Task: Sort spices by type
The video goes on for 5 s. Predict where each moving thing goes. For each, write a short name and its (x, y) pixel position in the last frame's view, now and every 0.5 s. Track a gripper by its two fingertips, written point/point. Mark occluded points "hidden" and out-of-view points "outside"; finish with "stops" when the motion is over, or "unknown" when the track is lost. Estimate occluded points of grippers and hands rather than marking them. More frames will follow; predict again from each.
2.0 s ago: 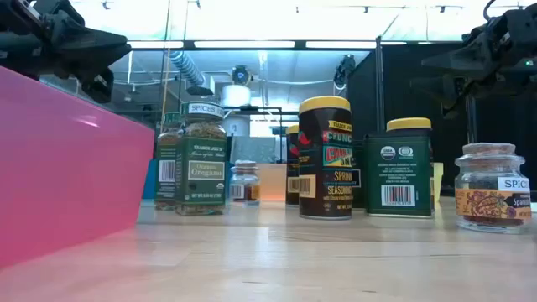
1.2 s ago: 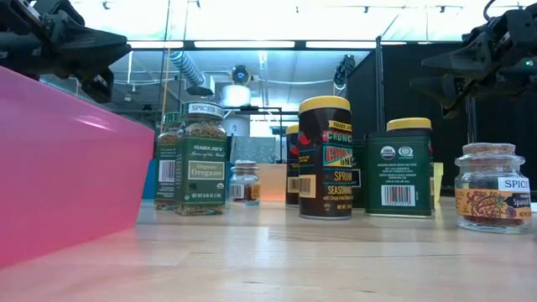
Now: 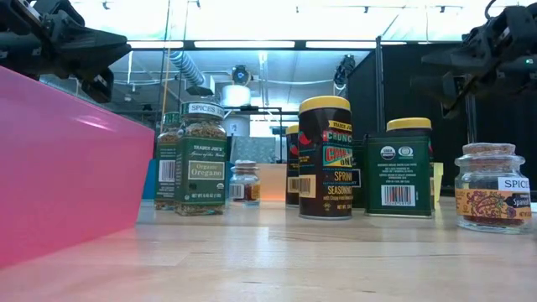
yellow-lidded seasoning can: (409, 165) (409, 165) (409, 165) (409, 165) (409, 165) (409, 165) (408, 165) (407, 165) (399, 165) (361, 99) (360, 128)
robot's left gripper: (129, 46)/(125, 40) (129, 41)/(125, 35) (128, 23)/(124, 17) (138, 38)/(134, 30) (140, 48)/(134, 34) (141, 58)/(135, 45) (141, 60)/(135, 47) (142, 68)/(135, 55) (141, 75)/(135, 62) stops
robot's right gripper: (413, 60)/(403, 80) (418, 31)/(406, 51) (417, 17)/(413, 33) (389, 79)/(392, 89) (381, 64)/(364, 79) (393, 116)/(371, 124) (405, 140)/(383, 143) (399, 140)/(387, 143) (387, 137)/(380, 137) (351, 83)/(353, 86) (349, 122)/(356, 123)

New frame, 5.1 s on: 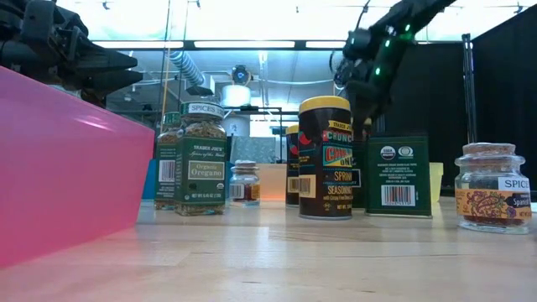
yellow-lidded seasoning can: (305, 165) (305, 165) (305, 165) (305, 165) (304, 165) (299, 165) (300, 165) (300, 165) (300, 165) (309, 133) (357, 103)
robot's right gripper: (349, 132)/(356, 133) (350, 163)/(358, 162) (351, 137)/(359, 134) (327, 83)/(326, 91) (301, 124)/(297, 126) (296, 112)/(293, 116) (282, 106)/(280, 112) (282, 141)/(280, 144) (284, 140)/(282, 142) (297, 102)/(295, 107) (351, 90)/(355, 91)

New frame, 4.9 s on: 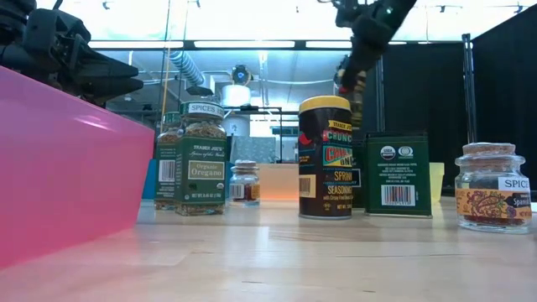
yellow-lidded seasoning can: (350, 96) (386, 131) hidden hidden hidden hidden hidden hidden hidden hidden hidden
robot's right gripper: (341, 85)/(344, 86) (376, 129)/(383, 128) (372, 151)/(380, 150) (363, 148)/(373, 148) (368, 147)/(374, 141) (327, 90)/(326, 99) (312, 13)/(298, 36) (287, 88)/(274, 98) (298, 123)/(288, 129) (310, 132)/(301, 136) (300, 127)/(295, 132)

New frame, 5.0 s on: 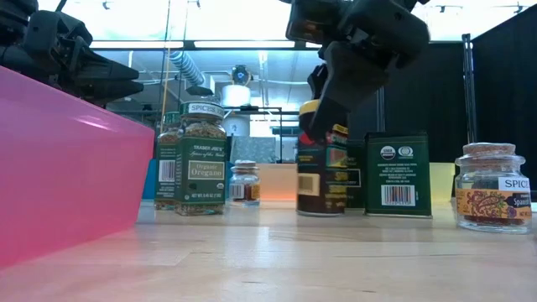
yellow-lidded seasoning can: (323, 158) (344, 134) (365, 111) (373, 120) (362, 143) hidden hidden hidden hidden hidden hidden
robot's right gripper: (300, 127)/(295, 132) (292, 50)/(289, 65) (347, 78)/(353, 81) (355, 116)/(363, 116) (344, 138)/(352, 138) (350, 154)/(358, 153) (351, 157)/(358, 155) (353, 155)/(359, 150) (326, 122)/(334, 119) (292, 89)/(304, 102) (315, 87)/(306, 97)

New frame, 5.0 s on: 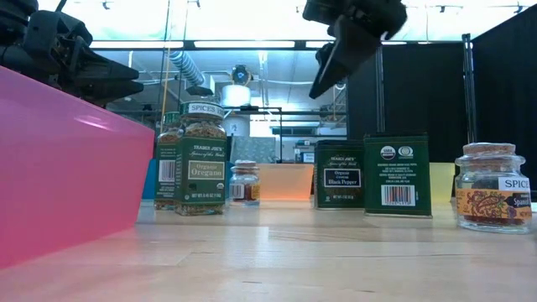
green black pepper tin: (341, 174) (341, 174) (341, 174) (341, 174) (341, 174) (336, 174) (336, 174) (336, 174) (333, 172) (313, 162) (272, 116)
green tin with barcode: (399, 174) (399, 174) (399, 174) (399, 174) (399, 174) (399, 174) (414, 174) (428, 174) (431, 174) stops
robot's right gripper: (315, 87)/(306, 97) (313, 106)/(306, 115) (313, 130)/(308, 136) (313, 130)/(308, 136) (315, 139)/(311, 144) (296, 113)/(293, 124) (315, 130)/(311, 140) (323, 174)/(317, 176) (305, 151)/(302, 153) (290, 142)/(289, 142) (256, 100)/(259, 101)

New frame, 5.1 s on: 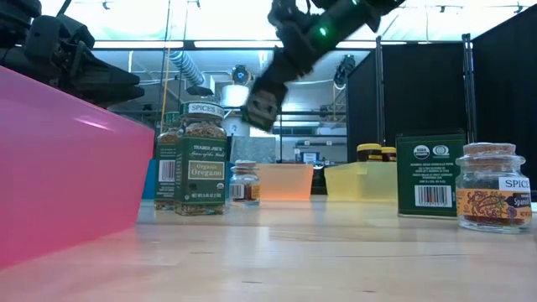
green black pepper tin: (263, 106) (232, 79) (214, 113) (215, 137) (217, 145) (216, 148) (215, 154) (213, 156) (214, 164) stops
robot's right gripper: (248, 82)/(251, 83) (223, 64)/(229, 65) (207, 94)/(212, 94) (204, 124)/(209, 124) (207, 130)/(211, 131) (204, 130)/(208, 132) (202, 135)/(207, 137) (199, 137)/(203, 139) (200, 147)/(204, 149) (200, 153)/(205, 154) (199, 153)/(205, 154)

